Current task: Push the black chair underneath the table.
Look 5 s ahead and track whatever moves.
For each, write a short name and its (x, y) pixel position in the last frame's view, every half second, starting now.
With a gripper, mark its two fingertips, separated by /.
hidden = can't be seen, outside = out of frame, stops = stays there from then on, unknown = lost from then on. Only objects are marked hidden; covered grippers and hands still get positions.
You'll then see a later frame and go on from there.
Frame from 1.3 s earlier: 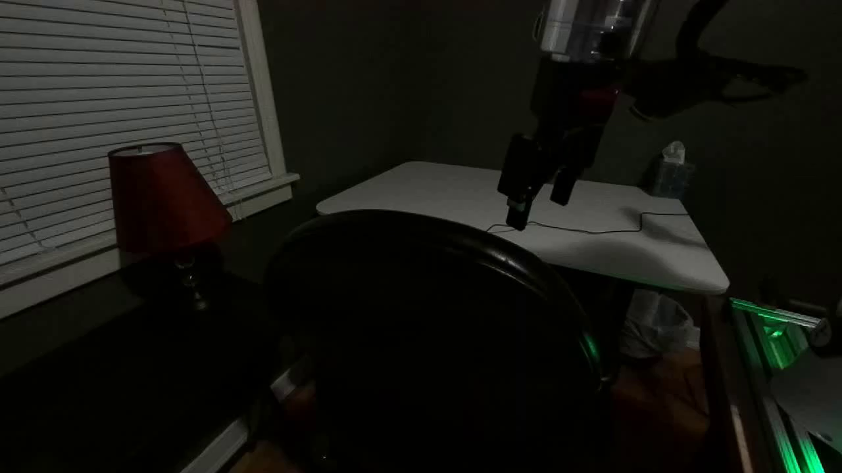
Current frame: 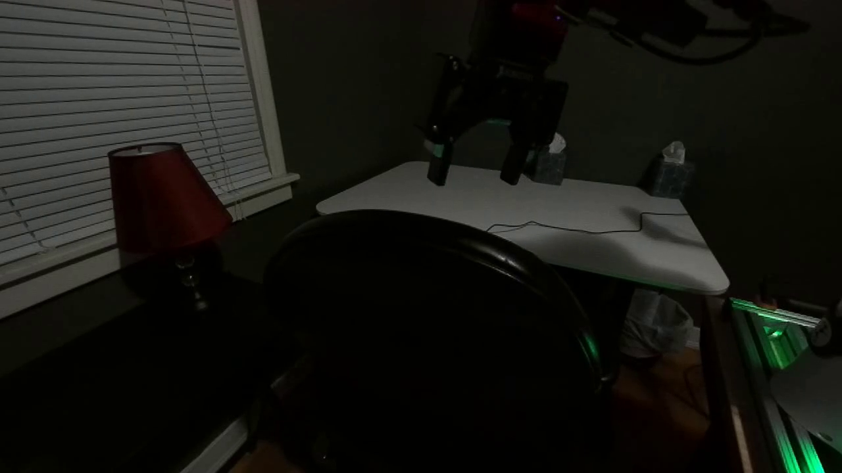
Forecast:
black office chair: (446, 353) (446, 353) (446, 353) (446, 353) (448, 352) (457, 346) (466, 335) (476, 324) (486, 315) (494, 308) (500, 304)
gripper: (503, 181)/(438, 183) (477, 212)/(389, 203) (460, 244)/(366, 227) (419, 269)/(339, 240) (431, 290)/(358, 266) (442, 274)/(374, 252) (464, 242)/(403, 227) (478, 207)/(420, 196) (493, 189)/(438, 182) (503, 165)/(454, 161) (492, 140)/(443, 137)

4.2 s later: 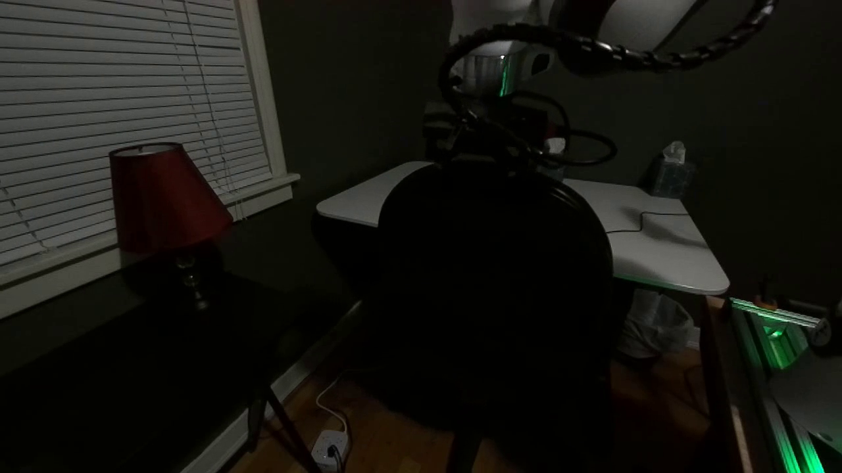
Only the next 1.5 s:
black office chair: (491, 311) (497, 306) (502, 302) (508, 297)
gripper: (499, 183)/(446, 177) (501, 150)/(453, 146) (485, 136)/(433, 133) (510, 139)/(459, 142)

